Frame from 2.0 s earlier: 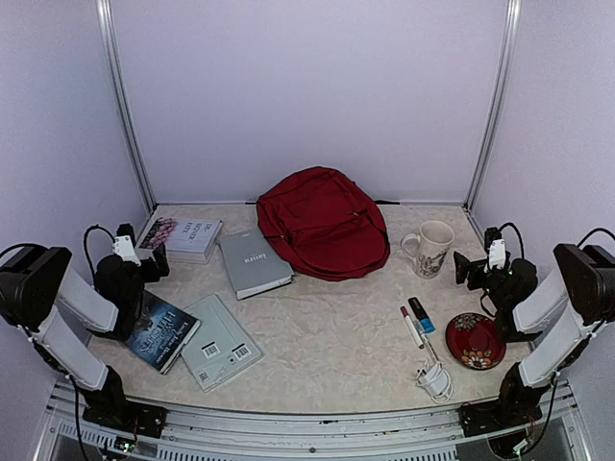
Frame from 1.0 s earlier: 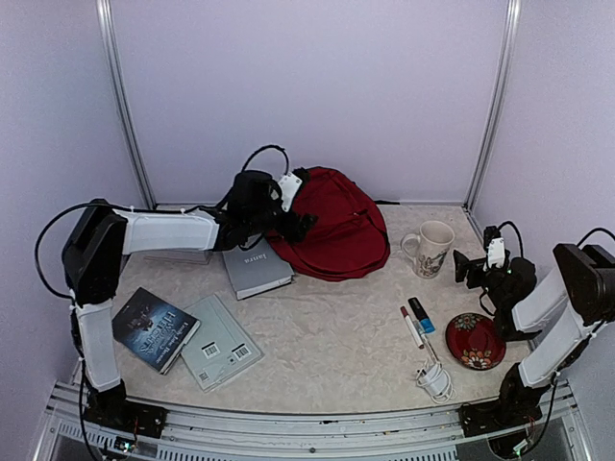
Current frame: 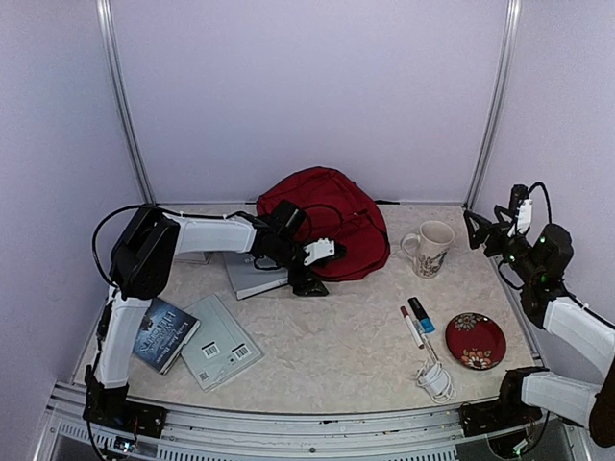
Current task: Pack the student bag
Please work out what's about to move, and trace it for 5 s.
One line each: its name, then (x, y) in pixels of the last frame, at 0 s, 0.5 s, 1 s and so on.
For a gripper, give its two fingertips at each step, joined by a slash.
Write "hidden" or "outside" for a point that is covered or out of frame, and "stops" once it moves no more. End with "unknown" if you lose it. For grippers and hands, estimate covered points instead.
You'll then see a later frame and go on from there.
red backpack: (323, 225) (322, 225) (293, 226) (303, 284) (303, 282) (303, 284) (299, 289) (305, 300) (306, 321) (300, 314) (311, 299)
gray ianra book: (255, 262) (250, 265) (250, 285) (253, 290) (253, 290) (253, 290) (253, 290) (249, 291) stops
robot's left gripper: (324, 267)/(326, 295) (315, 249)/(316, 250) (301, 192)/(302, 194) (341, 286)/(352, 327) (251, 208)/(278, 216) (238, 250)/(265, 249) (243, 265)/(251, 263) (247, 280)/(249, 280) (240, 304)/(242, 304) (230, 298)/(232, 297) (228, 323)/(240, 320)
robot's right gripper: (465, 213)/(494, 208) (461, 207)/(486, 200) (429, 205)/(447, 196) (400, 241)/(422, 240) (392, 267)/(425, 267) (362, 310)/(396, 309) (363, 313)/(364, 313) (357, 260)/(370, 258) (323, 324)/(338, 314) (332, 378)/(358, 367) (363, 325)/(386, 316)

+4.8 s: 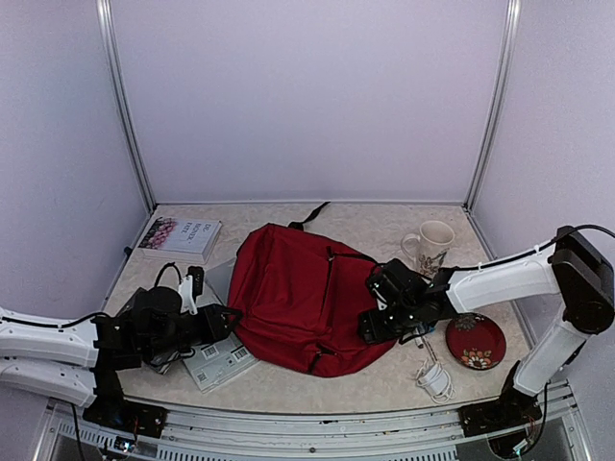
red backpack: (309, 300) (314, 298) (318, 297) (319, 295) (321, 293) (323, 290) (322, 288) (317, 287) stops
robot's left gripper: (230, 314)/(240, 312) (226, 317)/(248, 312) (242, 325)/(258, 320) (247, 323)/(256, 320) (246, 320)/(251, 319) (252, 324)/(264, 323) (261, 318)/(262, 318) (245, 306)/(246, 305) (223, 264)/(241, 266) (341, 274)/(349, 284) (354, 323)/(357, 334)
robot's right gripper: (358, 333)/(383, 327) (340, 327)/(350, 318) (327, 341)/(333, 335) (325, 339)/(330, 333) (335, 329)/(335, 329) (339, 322)/(339, 322) (371, 314)/(371, 314) (401, 301)/(401, 301) (387, 301)/(387, 301) (384, 303)/(384, 303) (383, 306)/(383, 306)

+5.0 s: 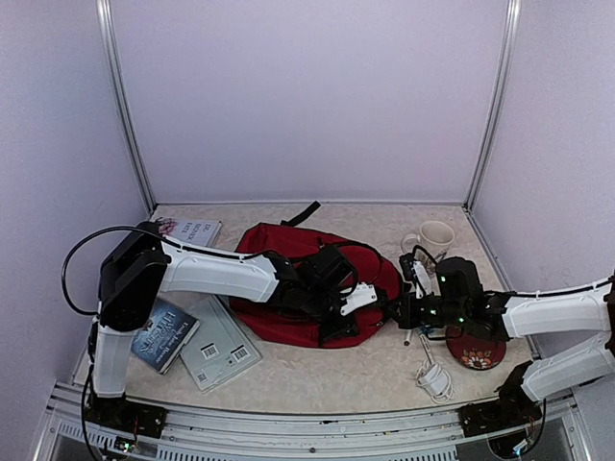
red backpack: (313, 287) (313, 287) (313, 287) (315, 287) (314, 286) (311, 288) (309, 294) (306, 297) (306, 297) (306, 298) (306, 304)
robot's left gripper: (353, 322)/(356, 334) (347, 301)/(350, 313) (352, 314)/(356, 336) (349, 307)/(353, 333) (339, 318)/(339, 319) (322, 315)/(322, 316) (308, 311)/(315, 339) (383, 302)/(388, 332) (363, 296)/(372, 312) (365, 310)/(365, 311) (354, 315)/(355, 316)
robot's right gripper: (383, 306)/(383, 306) (381, 303)/(381, 303) (385, 302)/(385, 302) (389, 297)/(389, 297) (404, 283)/(404, 283) (407, 253)/(407, 253) (398, 283)/(398, 283) (400, 283)/(400, 283) (405, 284)/(405, 284) (405, 286)/(405, 286) (394, 252)/(394, 252)

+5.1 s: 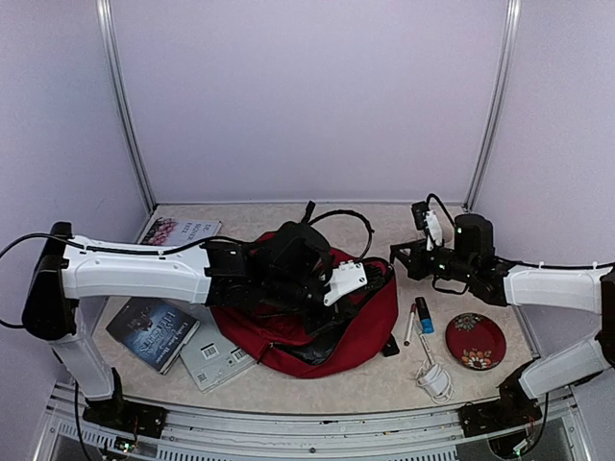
red backpack: (307, 305) (327, 303) (341, 282) (352, 270) (346, 298) (341, 320) (338, 320) (338, 319) (342, 315) stops
robot's left gripper: (355, 312)/(355, 313) (339, 269)/(339, 271) (323, 253)/(323, 255) (320, 176)/(321, 177) (308, 282)/(311, 295) (330, 250)/(345, 287) (324, 236)/(335, 282) (331, 247)/(333, 275) (335, 271)/(335, 271) (354, 235)/(356, 277) (360, 253)/(362, 265)
robot's right gripper: (394, 248)/(394, 248) (387, 220)/(387, 220) (383, 215)/(383, 215) (403, 197)/(403, 197) (383, 242)/(383, 242) (381, 244)/(381, 244) (381, 244)/(381, 244) (382, 242)/(382, 242) (390, 234)/(390, 234) (398, 227)/(398, 227) (398, 225)/(398, 225)

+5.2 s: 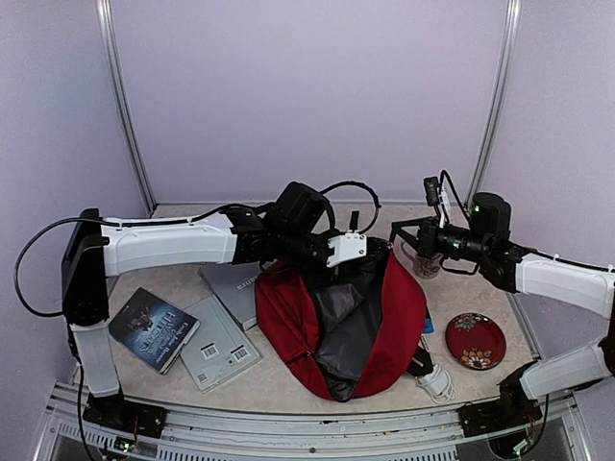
red backpack: (341, 316) (342, 319) (343, 324) (343, 325) (345, 314) (354, 272) (354, 283) (356, 283) (359, 283) stops
robot's left gripper: (359, 273)/(359, 274) (344, 265)/(344, 266) (345, 261)/(345, 262) (353, 265)/(354, 266) (338, 226)/(338, 226) (347, 175)/(348, 176) (346, 218)/(356, 232) (340, 204)/(360, 232) (315, 219)/(336, 240) (225, 221)/(250, 226) (212, 248)/(241, 254)
robot's right gripper: (395, 226)/(395, 226) (393, 221)/(393, 221) (394, 223)/(407, 218) (395, 289)/(425, 282) (415, 291)/(415, 291) (414, 269)/(414, 269) (402, 269)/(424, 272) (396, 264)/(417, 256) (373, 276)/(386, 275) (362, 248)/(375, 248) (325, 273)/(339, 269)

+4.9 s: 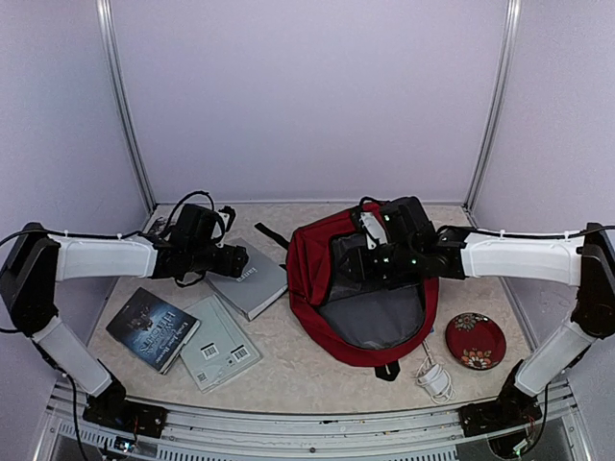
gray ianra book: (245, 278) (244, 278) (243, 277) (242, 275) (240, 273) (238, 271) (235, 268) stops
robot's left gripper: (215, 252)/(244, 259) (211, 238)/(238, 237) (214, 249)/(238, 246) (218, 251)/(241, 248) (216, 251)/(239, 249) (219, 257)/(235, 255) (225, 274)/(241, 272) (194, 228)/(214, 224) (191, 253)/(211, 250) (212, 269)/(232, 268) (172, 256)/(193, 249)
robot's right gripper: (336, 268)/(350, 265) (266, 287)/(279, 287) (248, 297)/(265, 306) (250, 290)/(269, 307) (258, 283)/(276, 301) (249, 276)/(265, 287) (251, 245)/(267, 255) (260, 258)/(277, 268) (255, 270)/(273, 280) stops

